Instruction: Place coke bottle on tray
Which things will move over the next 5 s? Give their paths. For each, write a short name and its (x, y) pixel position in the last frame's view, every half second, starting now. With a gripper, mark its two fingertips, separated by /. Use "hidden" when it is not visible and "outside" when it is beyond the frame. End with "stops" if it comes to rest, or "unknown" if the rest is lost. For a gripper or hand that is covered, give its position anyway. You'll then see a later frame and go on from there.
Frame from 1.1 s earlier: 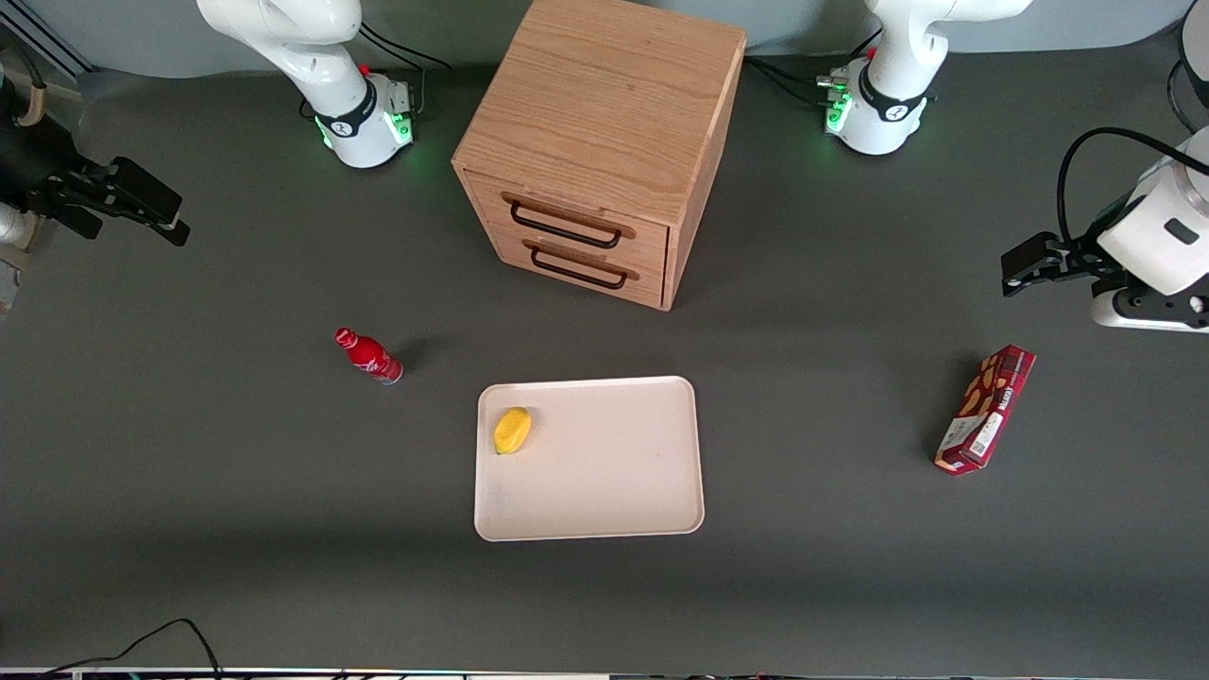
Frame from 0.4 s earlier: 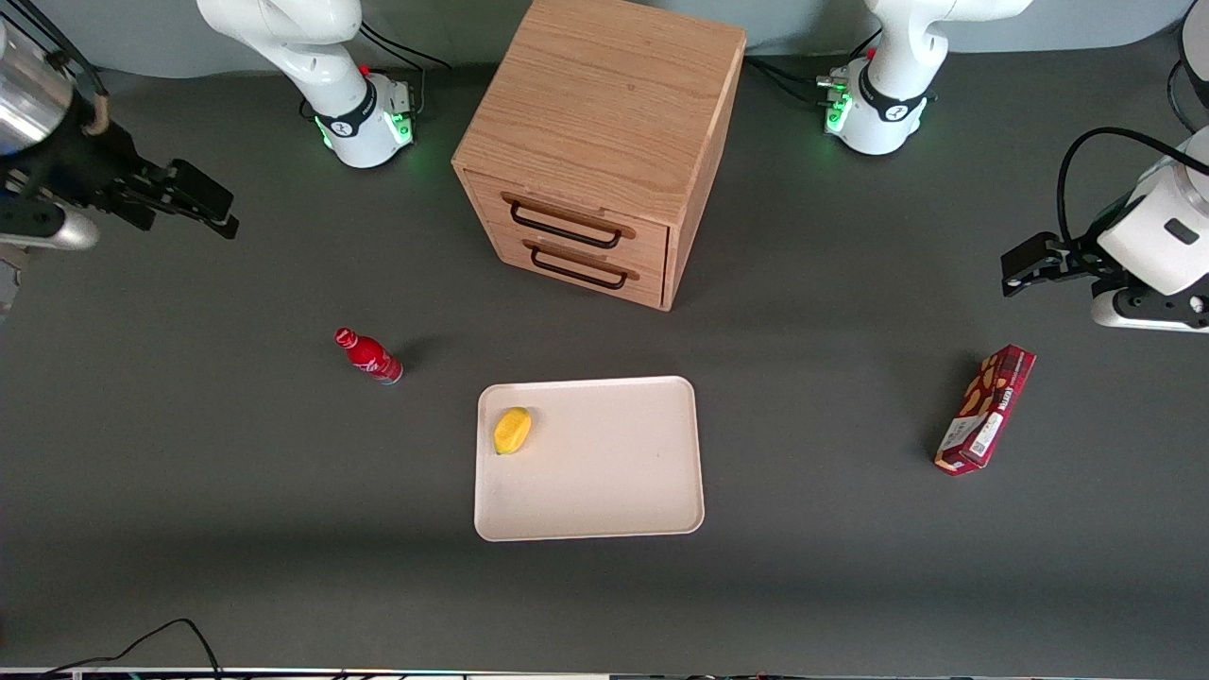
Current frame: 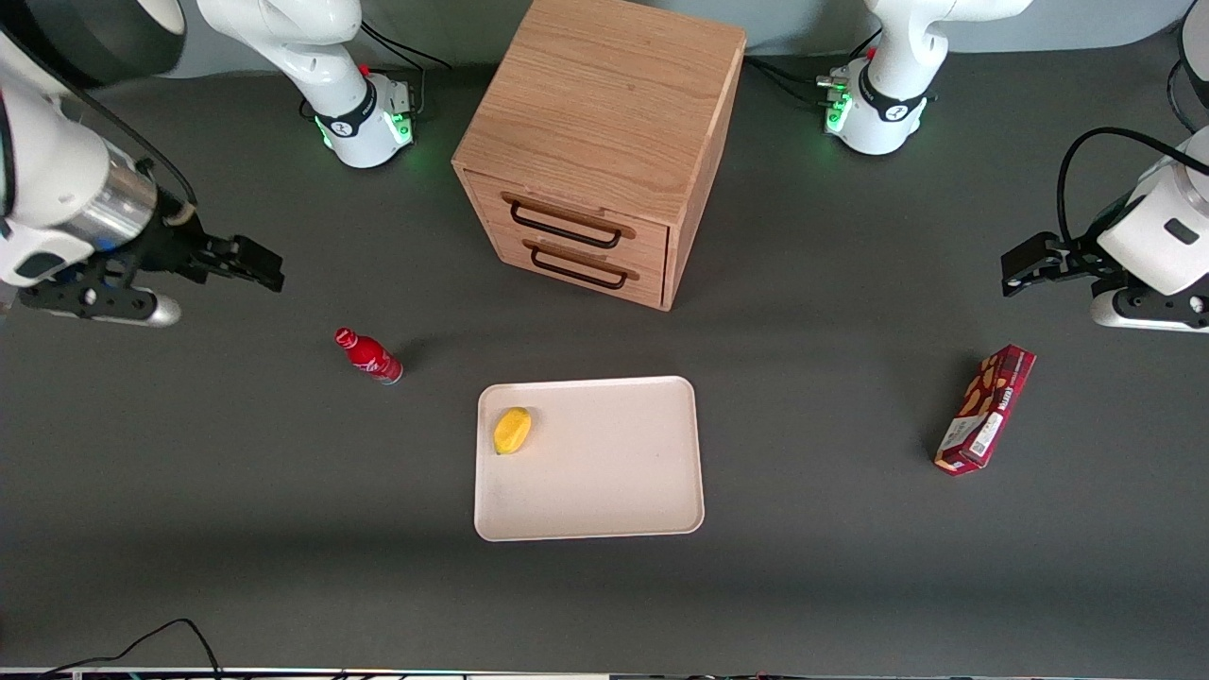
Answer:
red coke bottle: (372, 357) (372, 357) (372, 357) (373, 357) (374, 361) (360, 372) (386, 395) (469, 444) (490, 487) (500, 489) (508, 485)
gripper: (211, 278)/(280, 285) (274, 332)/(331, 338) (311, 338)/(362, 343) (328, 344)/(376, 349) (349, 347)/(367, 349) (339, 353)/(357, 354) (333, 370)/(356, 370) (438, 435)/(459, 437) (459, 478)/(480, 480) (480, 476)/(499, 478) (462, 484)/(504, 491)

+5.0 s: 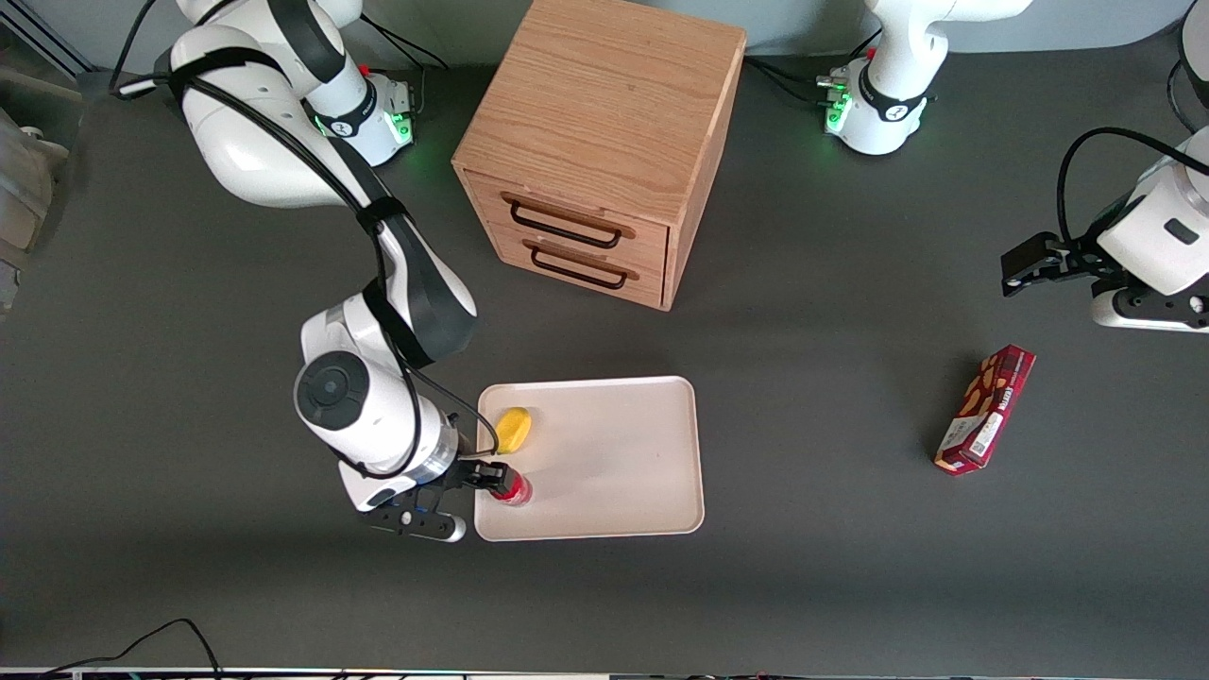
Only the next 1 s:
gripper: (466, 483)/(504, 489) (341, 400)/(414, 407) (182, 270)/(258, 274)

